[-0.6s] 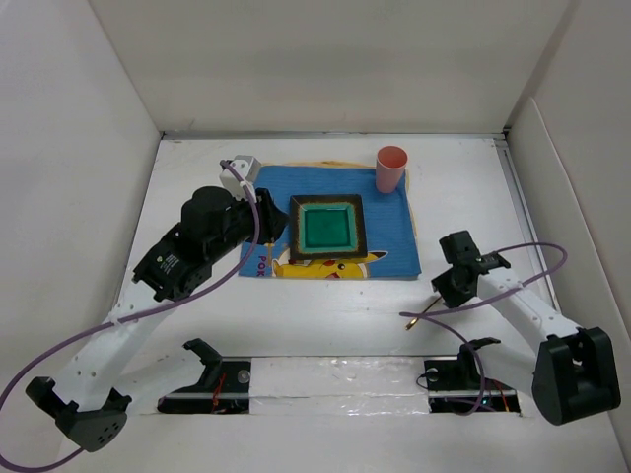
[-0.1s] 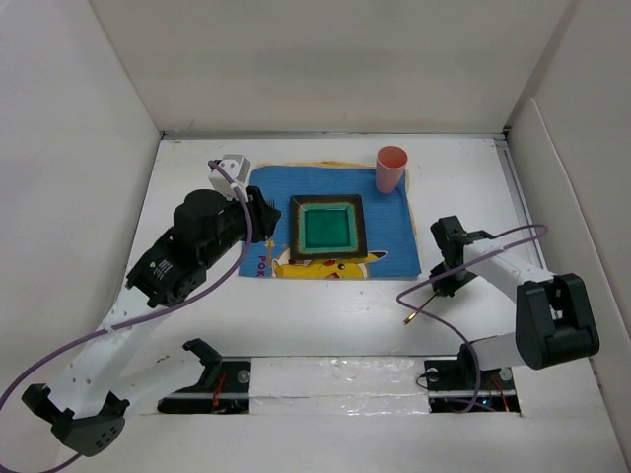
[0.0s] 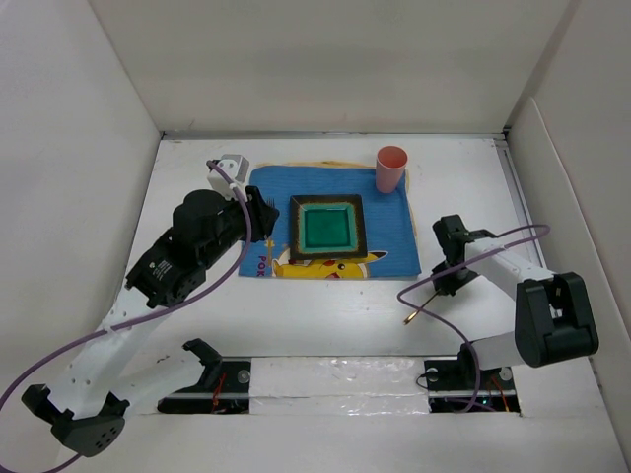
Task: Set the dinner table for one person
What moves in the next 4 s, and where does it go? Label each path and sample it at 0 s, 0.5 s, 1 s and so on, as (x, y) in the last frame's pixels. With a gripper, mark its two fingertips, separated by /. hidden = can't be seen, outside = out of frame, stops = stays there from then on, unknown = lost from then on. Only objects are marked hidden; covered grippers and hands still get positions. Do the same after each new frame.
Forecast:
gold spoon: (432, 299) (417, 277) (402, 255) (389, 236) (387, 232) (384, 229) stops
robot's left gripper: (267, 209)/(278, 210) (262, 209)/(272, 210) (270, 197)/(280, 198) (274, 189)/(284, 189) (276, 188)/(287, 188) (279, 189)/(289, 189) (281, 190)/(291, 189) (268, 165)/(295, 164) (204, 149)/(247, 136)
robot's right gripper: (440, 290)/(442, 293) (452, 279)/(452, 279) (417, 196)/(417, 196) (391, 227)/(391, 227) (386, 223)/(386, 223) (386, 216)/(386, 216) (379, 214)/(391, 214) (395, 150)/(424, 162) (492, 132)/(515, 158)

